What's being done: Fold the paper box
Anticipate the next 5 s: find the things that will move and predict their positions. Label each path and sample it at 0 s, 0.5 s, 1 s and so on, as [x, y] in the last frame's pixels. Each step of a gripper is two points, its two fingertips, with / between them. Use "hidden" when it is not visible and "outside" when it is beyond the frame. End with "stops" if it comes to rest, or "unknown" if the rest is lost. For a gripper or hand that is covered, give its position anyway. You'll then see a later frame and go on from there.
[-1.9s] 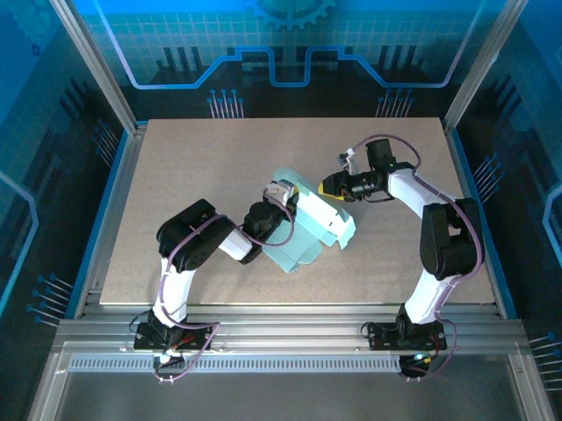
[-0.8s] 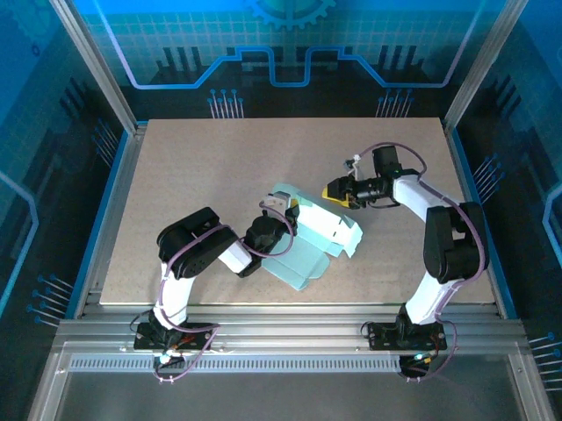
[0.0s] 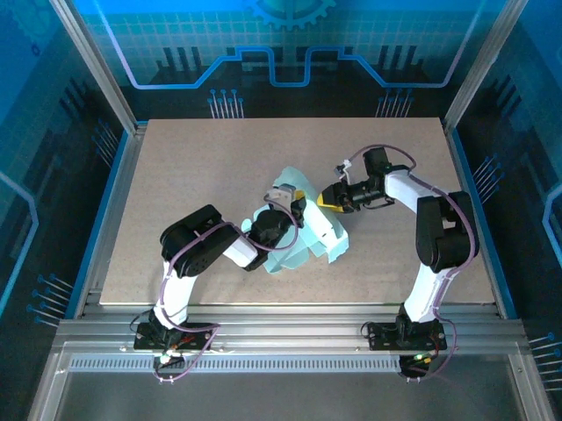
light blue paper box: [299, 224] [301, 222] [298, 221] [293, 221] [287, 217] [284, 216] [283, 215] [289, 218] [303, 210] [312, 210] [314, 206]
robot's left gripper: [302, 193]/[302, 193] [303, 193]/[303, 193] [299, 192]/[304, 193] [299, 191]/[300, 191] [299, 191]/[299, 191] [299, 191]/[299, 191] [299, 190]/[299, 191] [297, 190]/[299, 190] [271, 191]/[291, 193] [234, 189]/[253, 184] [239, 185]/[261, 181]
robot's right gripper: [318, 203]/[324, 207] [322, 204]/[325, 205] [323, 203]/[325, 204] [322, 195]/[329, 198] [316, 202]/[326, 200] [313, 195]/[325, 193] [309, 208]/[314, 207] [319, 205]/[320, 205] [331, 191]/[331, 191] [340, 187]/[340, 186] [336, 189]/[336, 188]

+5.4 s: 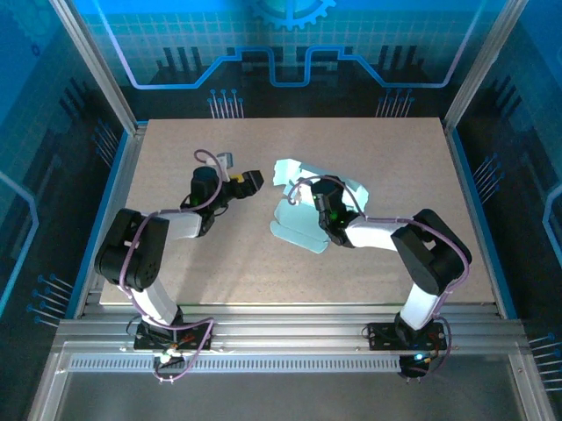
light blue paper box: [316, 203] [311, 203] [305, 203] [305, 204] [306, 206] [307, 207] stops
robot's left gripper: [241, 177]/[260, 173] [235, 176]/[251, 169] [236, 167]/[247, 162] [256, 162]/[264, 162] [267, 169]/[271, 169] [262, 175]/[269, 174] [259, 172]/[264, 172] [265, 181]/[267, 180] [273, 189]/[275, 189] [276, 190]/[279, 191] [280, 197]/[283, 199]
robot's right gripper: [330, 177]/[331, 177] [322, 179]/[322, 178] [315, 181]/[315, 181] stops

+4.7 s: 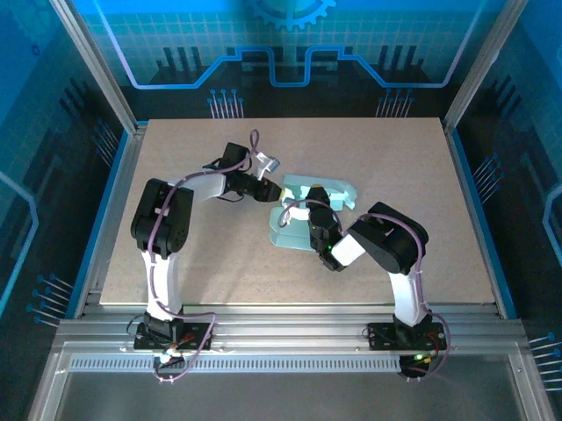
light blue paper box: [310, 210] [311, 208] [310, 209] [308, 212] [306, 217] [304, 218] [302, 216] [300, 215] [298, 219] [295, 230] [295, 237]
robot's left gripper: [281, 194]/[284, 195] [280, 193]/[284, 196] [281, 194]/[286, 196] [276, 207]/[282, 209] [277, 205]/[282, 209] [278, 203]/[283, 206] [277, 199]/[284, 202] [279, 201]/[284, 203] [277, 205]/[283, 208] [265, 221]/[272, 223] [262, 227]/[272, 232]
robot's right gripper: [316, 185]/[316, 185] [317, 185]/[317, 185] [317, 186]/[317, 185] [312, 193]/[312, 193] [312, 196]/[312, 195] [311, 198]/[311, 197] [312, 196]/[312, 195] [310, 194]/[310, 193] [308, 199]/[308, 198] [302, 208]/[302, 207] [301, 213]/[301, 212]

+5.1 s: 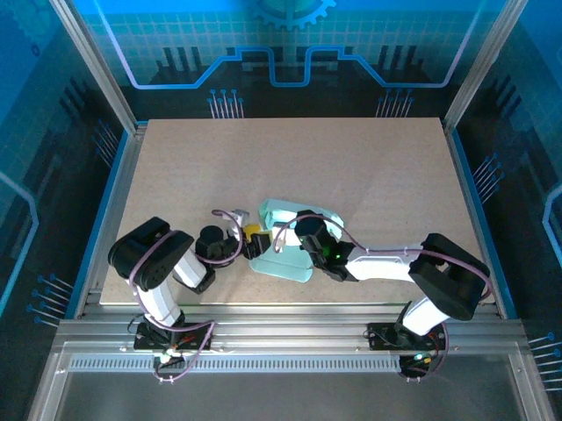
light blue paper box: [295, 239] [299, 241] [301, 242] [304, 243] [306, 242] [311, 240] [311, 239] [307, 238] [304, 237] stops
robot's left gripper: [260, 227]/[271, 233] [244, 220]/[260, 229] [244, 205]/[258, 210] [259, 219]/[268, 224] [272, 222]/[278, 227] [281, 224]/[284, 227] [281, 220]/[287, 224] [280, 217]/[288, 223] [285, 212]/[290, 215] [286, 210]/[287, 211] [287, 211]/[288, 211]
robot's right gripper: [302, 213]/[302, 212] [310, 213]/[310, 213] [314, 214]/[314, 214] [314, 214]/[314, 213] [315, 213]/[314, 213] [316, 214]/[316, 214] [316, 216]/[316, 216] [315, 217]/[315, 216] [315, 218]/[315, 217] [312, 220]/[312, 220] [309, 227]/[309, 217]

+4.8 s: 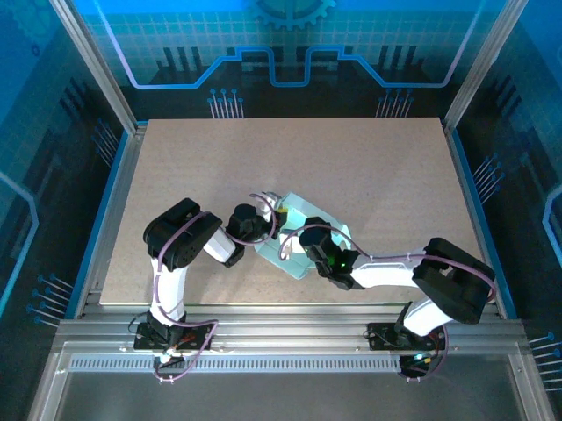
robot's right gripper: [311, 221]/[311, 219] [307, 233]/[310, 216] [318, 172]/[338, 165] [291, 189]/[306, 194] [289, 198]/[299, 202] [288, 198]/[298, 200] [288, 198]/[298, 199] [286, 202]/[294, 202] [284, 203]/[291, 204] [287, 202]/[299, 205] [305, 191]/[312, 195]

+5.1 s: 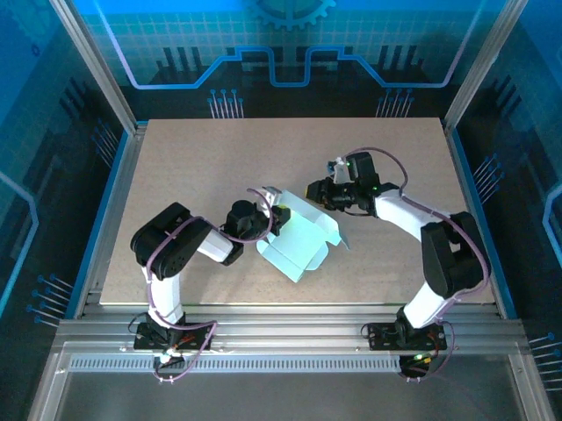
light blue paper box: [298, 234] [291, 234] [292, 222] [294, 210] [296, 198] [299, 186] [301, 182] [300, 184] [296, 188] [292, 192] [288, 194]
robot's left gripper: [290, 205]/[291, 206] [289, 207]/[289, 208] [285, 209]/[286, 210] [279, 201]/[280, 201] [276, 183]/[277, 182] [283, 180]/[283, 179] [287, 182]/[288, 181] [286, 182]/[287, 182] [285, 182]/[286, 182] [271, 184]/[272, 184] [263, 183]/[264, 182]
robot's right gripper: [304, 195]/[310, 199] [298, 204]/[302, 206] [296, 205]/[300, 208] [327, 178]/[339, 187] [353, 188]/[366, 195] [340, 178]/[346, 187] [322, 167]/[326, 174] [321, 174]/[323, 177] [326, 173]/[335, 180] [334, 150]/[352, 152] [273, 150]/[297, 145]

